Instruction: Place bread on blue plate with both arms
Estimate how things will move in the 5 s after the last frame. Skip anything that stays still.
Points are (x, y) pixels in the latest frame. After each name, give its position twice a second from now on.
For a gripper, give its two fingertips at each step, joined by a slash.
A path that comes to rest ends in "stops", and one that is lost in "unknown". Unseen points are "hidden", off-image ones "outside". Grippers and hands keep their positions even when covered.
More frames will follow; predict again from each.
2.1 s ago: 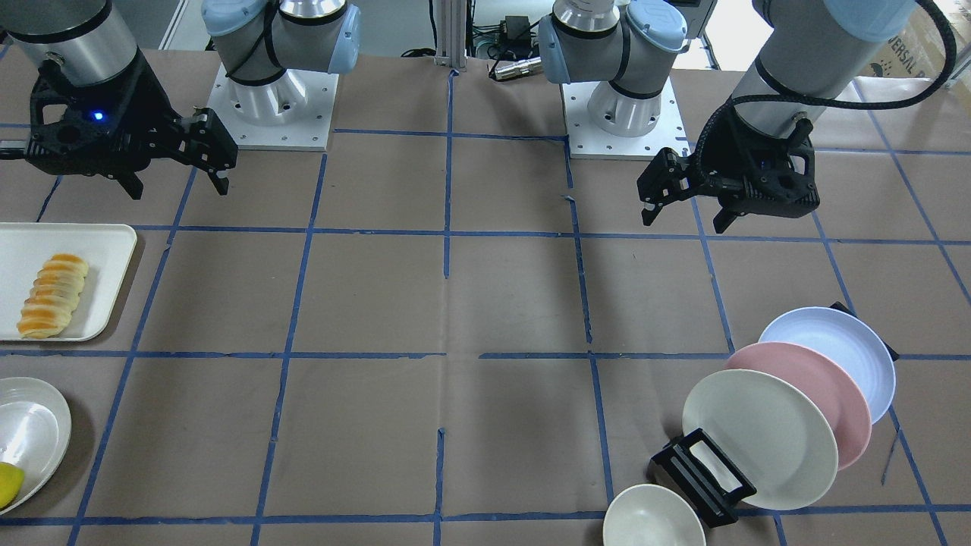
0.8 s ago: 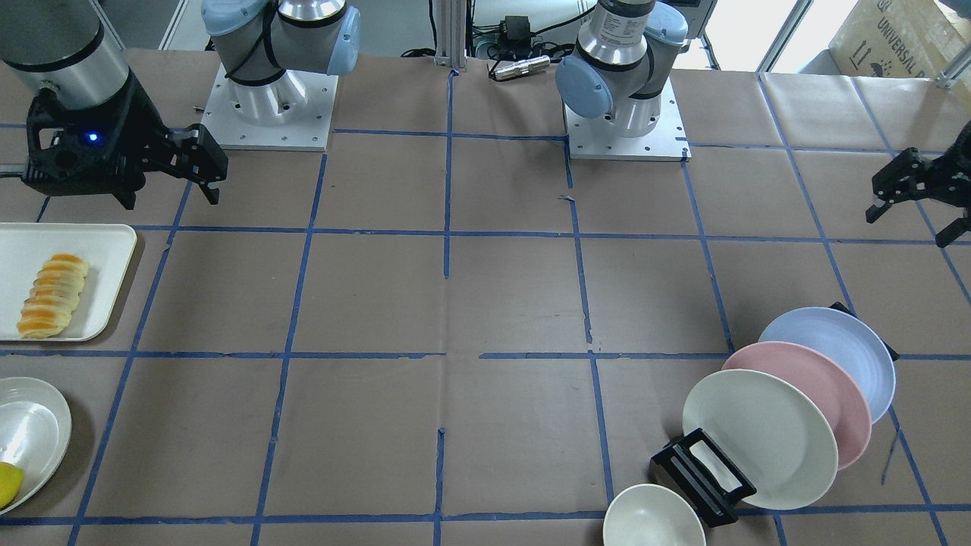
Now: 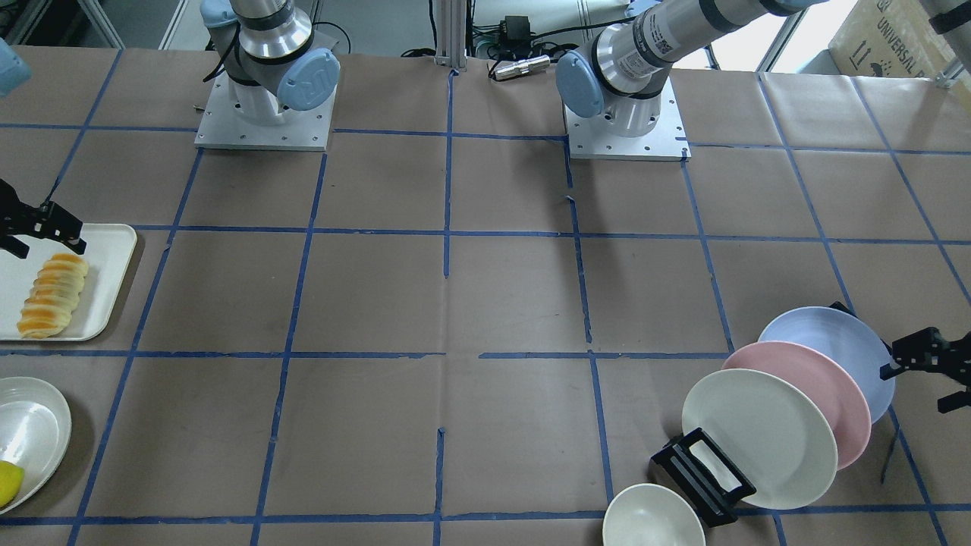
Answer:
golden bread loaf: (53, 296) (53, 296) (48, 294) (38, 291) (29, 289) (67, 262) (117, 230) (181, 213) (226, 218) (233, 235) (239, 252)
blue plate: (825, 369) (825, 369) (826, 363) (828, 354) (830, 345) (804, 316) (771, 282) (682, 277) (589, 298) (550, 323) (510, 348)
robot's left gripper: (945, 401)/(890, 371) (895, 412)/(850, 387) (884, 405)/(856, 392) (880, 398)/(874, 395) (887, 378)/(884, 376) (905, 346)/(901, 345) (880, 300)/(875, 298) (747, 285)/(743, 285) (637, 306)/(633, 307) (579, 320)/(575, 321) (567, 319)/(560, 322)
robot's right gripper: (83, 250)/(29, 253) (77, 264)/(28, 266) (75, 273)/(30, 274) (75, 284)/(54, 285) (53, 272)/(40, 273) (15, 245)/(7, 246) (100, 210)/(91, 211) (207, 183)/(199, 184) (242, 193)/(234, 193) (246, 212)/(238, 212) (249, 225)/(242, 226)

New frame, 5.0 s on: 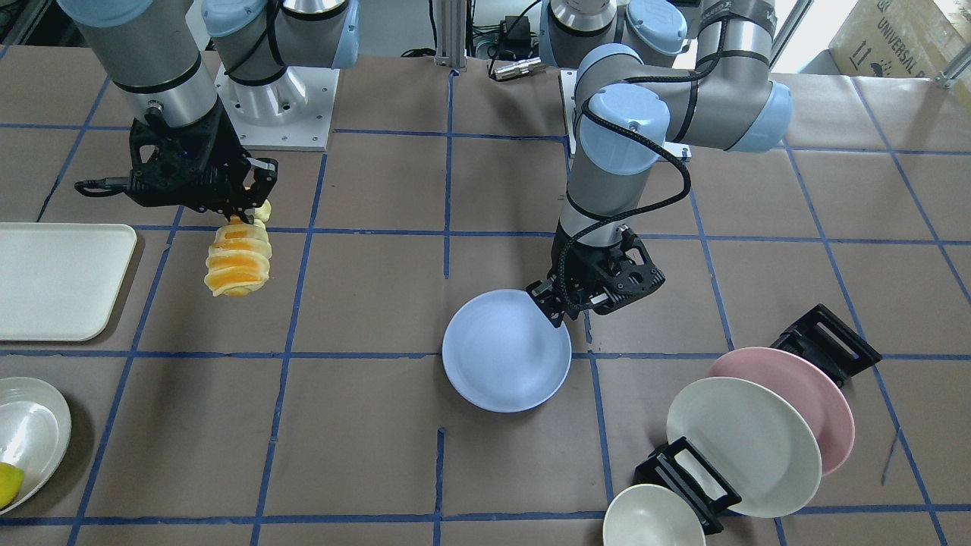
golden bread loaf: (240, 253) (326, 274) (413, 294) (470, 314) (496, 333) (521, 353) stops
robot's left gripper: (568, 319)/(558, 323) (594, 310)/(543, 329) (678, 331)/(615, 329) (746, 333)/(682, 323) (792, 307)/(728, 299) (799, 300)/(736, 293) stops
robot's right gripper: (249, 225)/(241, 226) (257, 228)/(249, 229) (382, 265)/(375, 266) (495, 293)/(489, 294) (514, 314)/(508, 316) (518, 327)/(509, 330) (542, 324)/(491, 338) (507, 348)/(440, 359) (395, 365)/(323, 368) (293, 302)/(216, 315) (292, 172)/(221, 183)

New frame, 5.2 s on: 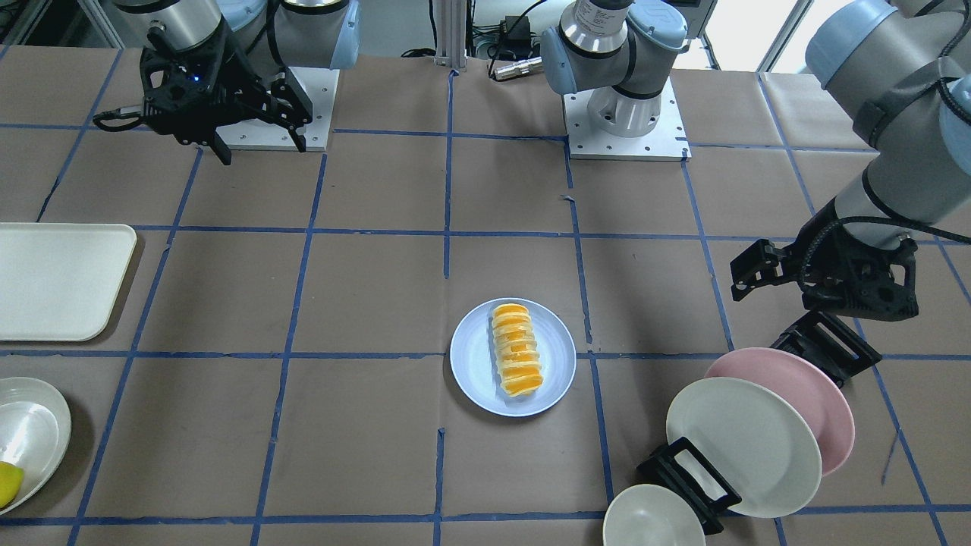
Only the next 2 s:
robot's left gripper: (801, 302)/(736, 295) (783, 289)/(717, 285) (762, 252)/(690, 249) (740, 241)/(672, 240) (738, 243)/(670, 242)
robot's right gripper: (300, 151)/(232, 163) (297, 159)/(226, 170) (282, 185)/(207, 195) (282, 191)/(210, 197) (274, 188)/(201, 192)

